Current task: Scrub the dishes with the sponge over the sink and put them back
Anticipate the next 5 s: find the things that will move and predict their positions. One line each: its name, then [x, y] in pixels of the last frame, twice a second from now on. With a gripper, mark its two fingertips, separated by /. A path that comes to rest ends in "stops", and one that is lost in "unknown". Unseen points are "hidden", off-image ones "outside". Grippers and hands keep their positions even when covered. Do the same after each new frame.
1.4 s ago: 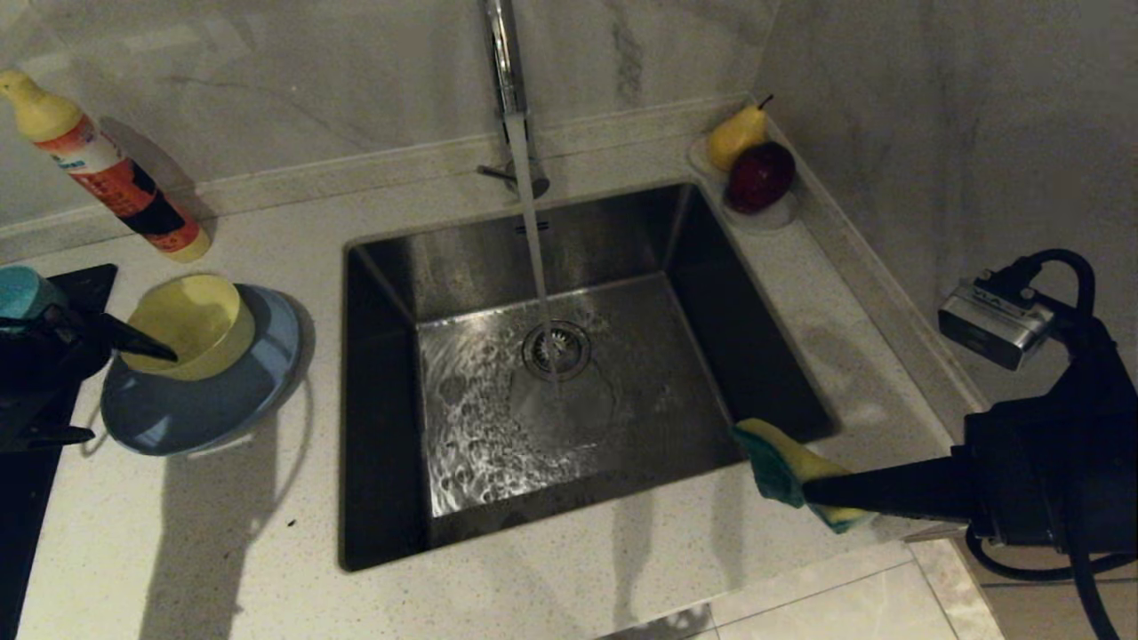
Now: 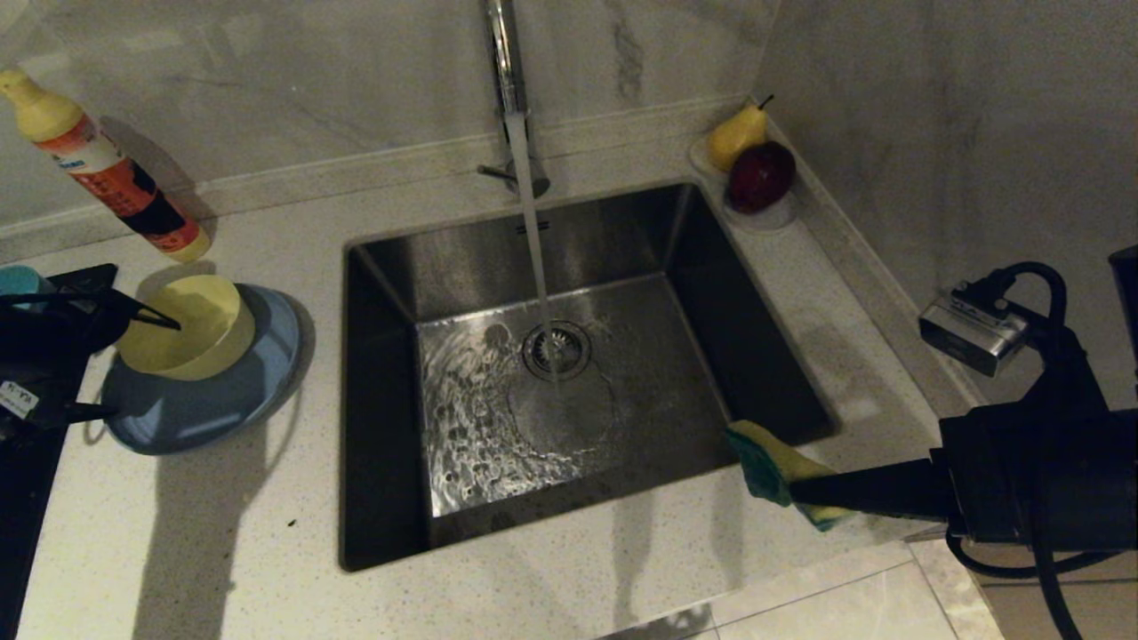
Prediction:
yellow bowl: [185, 327] [182, 331] [180, 334] [178, 338] [190, 325] [162, 279] [188, 200] [325, 220] [439, 249] [506, 278] [527, 292]
yellow and green sponge: [786, 473] [788, 472] [790, 470] [791, 469] [793, 469] [800, 469] [802, 469] [801, 471] [808, 488] stops
robot's left gripper: [110, 411]/[171, 326] [120, 412]/[182, 328] [119, 422]/[187, 342] [131, 401]/[179, 343] [152, 368]/[153, 367] [120, 325]/[121, 325] [113, 231]/[114, 230] [280, 248]/[281, 247] [396, 271]/[397, 270] [467, 296]/[468, 295] [487, 311]/[488, 310]
robot's right gripper: [792, 508]/[793, 508] [796, 509]/[796, 509] [797, 508]/[798, 508] [797, 504]/[797, 505] [797, 504]/[798, 504] [807, 504]/[807, 504] [811, 504]/[812, 504] [808, 506]/[808, 506] [816, 527]/[816, 527] [817, 538]/[817, 538] [811, 530]/[811, 530]

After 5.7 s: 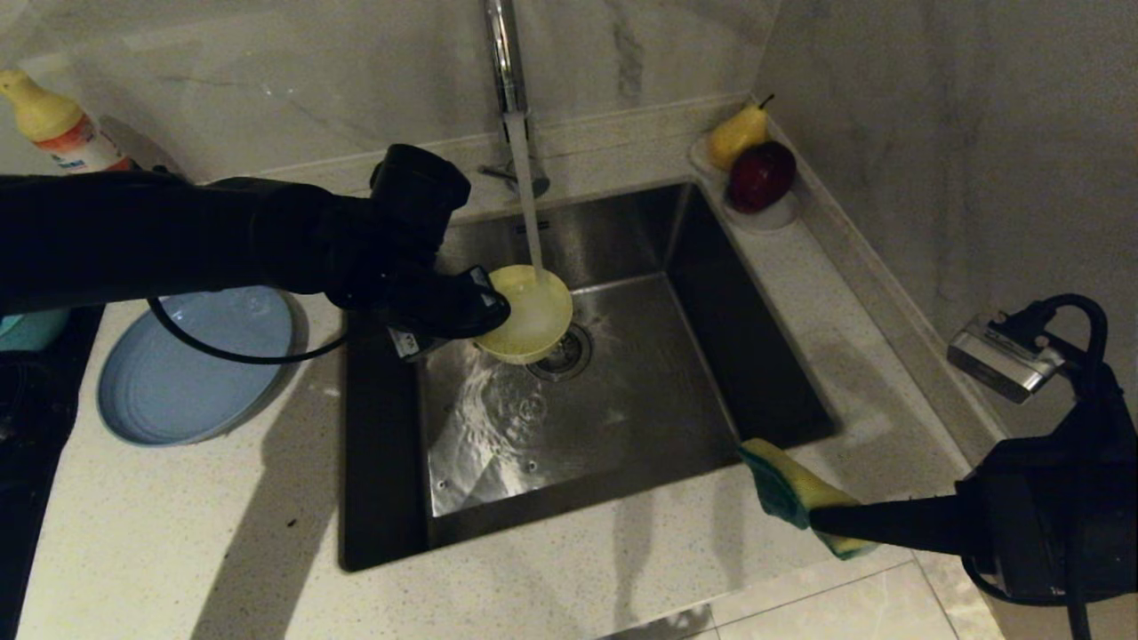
yellow bowl: [521, 315] [483, 261] [444, 208] [422, 184] [417, 189] [424, 245] [445, 328] [475, 369] [499, 382] [520, 400] [540, 420]
yellow and green sponge: [805, 496] [803, 494] [800, 493] [797, 492] [798, 490] [808, 503] [773, 536] [668, 556] [584, 554] [565, 529] [581, 473]
robot's left gripper: [474, 329]/[475, 329] [410, 258]/[411, 258] [384, 205]/[385, 205] [363, 178]/[365, 179] [353, 157]/[355, 157] [363, 208]/[365, 208] [387, 348]/[388, 348] [432, 350]/[433, 350] [449, 368]/[450, 368] [465, 362]/[467, 362] [486, 386]/[487, 386]
robot's right gripper: [812, 535]/[813, 535] [809, 536]/[810, 536] [806, 532]/[807, 532] [801, 530]/[801, 530] [798, 529]/[798, 529] [831, 536]/[831, 536] [806, 598]/[805, 597] [675, 609]/[676, 608] [582, 618]/[583, 617] [557, 575]/[558, 575] [585, 502]/[587, 502]

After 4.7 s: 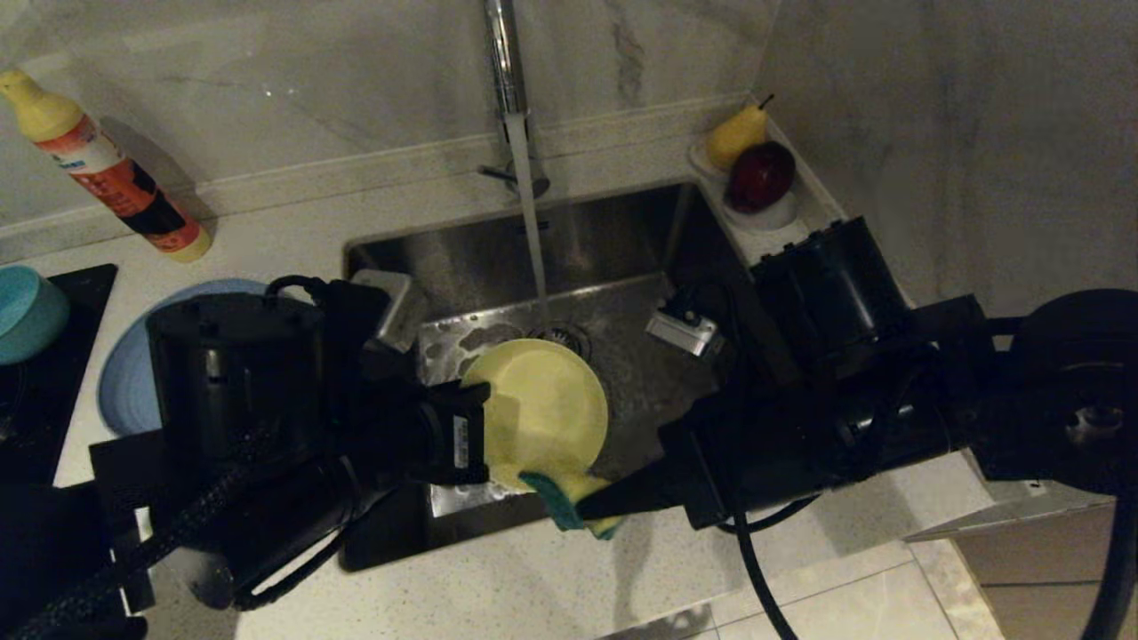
yellow bowl: [532, 416] [547, 424] [554, 430] [553, 435] [548, 438] [535, 449] [527, 461] [527, 470] [517, 474] [514, 459] [516, 458]
yellow and green sponge: [574, 501] [588, 448] [575, 429] [562, 425] [557, 416] [559, 421] [558, 430] [555, 429] [552, 442] [534, 499] [521, 495]
robot's left gripper: [479, 385]/[480, 385] [494, 385]/[495, 386] [503, 396]/[504, 397] [497, 387]/[499, 388] [493, 407]/[495, 408] [485, 409]/[486, 409] [474, 408]/[475, 409] [477, 427]/[478, 428] [466, 422]/[467, 422] [463, 410]/[464, 410] [464, 410]/[465, 410]
robot's right gripper: [571, 532]/[573, 532] [589, 479]/[590, 479] [572, 447]/[573, 447] [564, 437]/[565, 437] [567, 420]/[569, 420] [551, 457]/[552, 457] [557, 450]/[558, 450] [549, 424]/[551, 424] [542, 474]/[544, 473] [532, 545]/[534, 545] [510, 534]/[513, 534]

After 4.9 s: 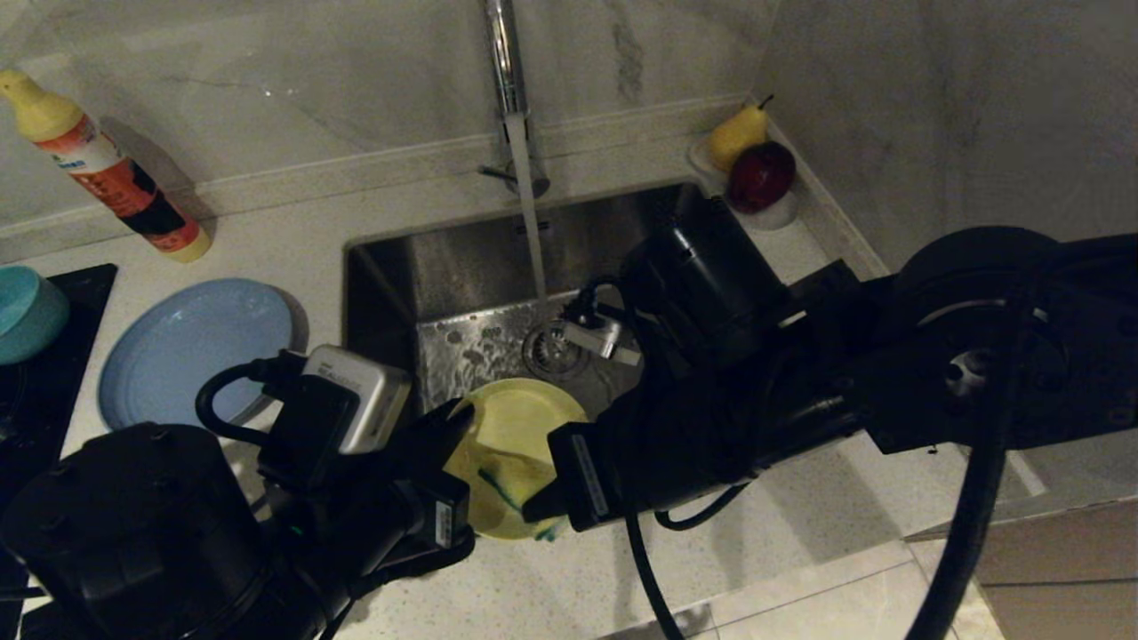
yellow bowl: [516, 459] [516, 455] [515, 449] [511, 447] [509, 449] [510, 445] [505, 459] [490, 431] [506, 394] [524, 366] [533, 350]
yellow and green sponge: [523, 494] [506, 498] [517, 499] [549, 460] [558, 440] [542, 409] [548, 407] [596, 428] [685, 366] [737, 356] [749, 370]
robot's left gripper: [463, 410]/[465, 410] [465, 408]/[467, 408] [463, 401]/[464, 401] [456, 399]/[457, 400] [454, 402]/[455, 402] [451, 408]/[453, 408] [452, 411]/[453, 412] [430, 392]/[432, 393] [439, 378]/[440, 377] [474, 357]/[474, 356] [478, 345]/[479, 345]
robot's right gripper: [515, 537]/[517, 536] [494, 540]/[496, 539] [510, 538]/[512, 537] [550, 499]/[552, 499] [568, 464]/[570, 464] [547, 406]/[549, 406] [554, 403]/[555, 404] [589, 456]/[591, 456] [699, 361]/[700, 361] [739, 393]/[740, 393] [755, 404]/[756, 405]

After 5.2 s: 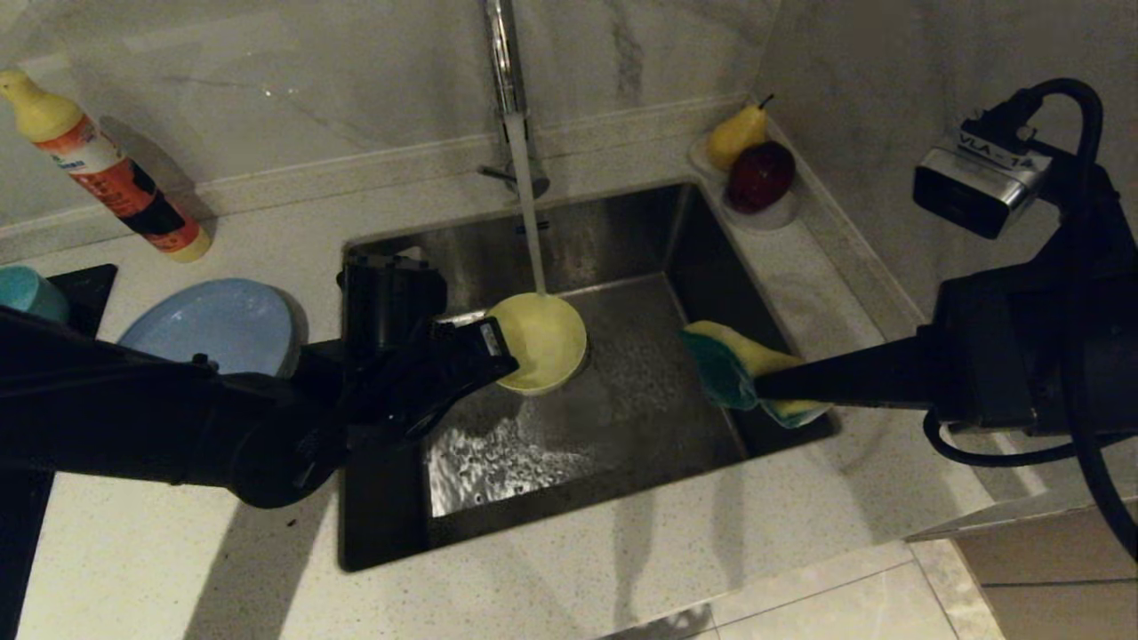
yellow bowl: [535, 345] [537, 345] [517, 337] [447, 306] [411, 275] [399, 256] [376, 203] [356, 170] [364, 194] [234, 225] [84, 257]
yellow and green sponge: [750, 373] [746, 373] [743, 377] [741, 389] [734, 395] [725, 396] [722, 394] [724, 393] [730, 396] [739, 408] [747, 421]
robot's left gripper: [483, 338]/[484, 338] [493, 330]/[494, 330] [473, 340]/[474, 339] [391, 292]/[392, 292] [350, 237]/[352, 237] [347, 222]/[348, 223] [317, 164]/[319, 164] [292, 129]/[293, 129] [307, 177]/[308, 178] [185, 217]/[187, 216] outside
robot's right gripper: [754, 405]/[755, 405] [747, 396]/[748, 397] [746, 408]/[747, 408] [744, 419]/[745, 419] [735, 428]/[736, 428] [724, 426]/[726, 426] [720, 425]/[721, 426] [721, 423]/[722, 423] [728, 425]/[729, 426] [753, 450]/[754, 450] [762, 455]/[763, 456]

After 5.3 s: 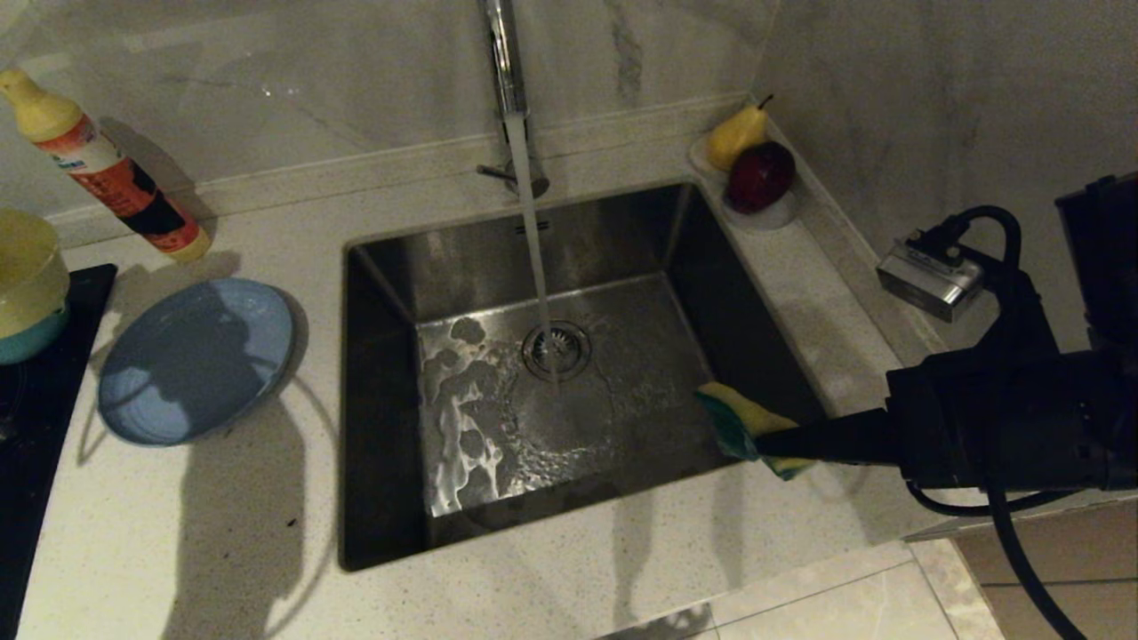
yellow bowl: [4, 274] [2, 326] [1, 379] [0, 410] [0, 426] stops
yellow and green sponge: [752, 428] [748, 431] [743, 434] [744, 437] [747, 440] [751, 444] [754, 450] [757, 459] [757, 470] [766, 475] [770, 475]
robot's left gripper: outside outside outside outside outside outside [20, 425]/[22, 424] [22, 463]/[41, 454] [30, 489]/[100, 442] [49, 500]/[130, 438] [71, 491]/[144, 420]
robot's right gripper: [756, 461]/[758, 461] [742, 465]/[743, 465] [746, 464]/[747, 464] [748, 464]/[749, 464] [751, 468]/[752, 468] [757, 476]/[758, 476] [759, 480]/[760, 480] [760, 493]/[761, 493] [762, 506]/[764, 506] [770, 509]/[771, 509] [773, 507]/[774, 507]

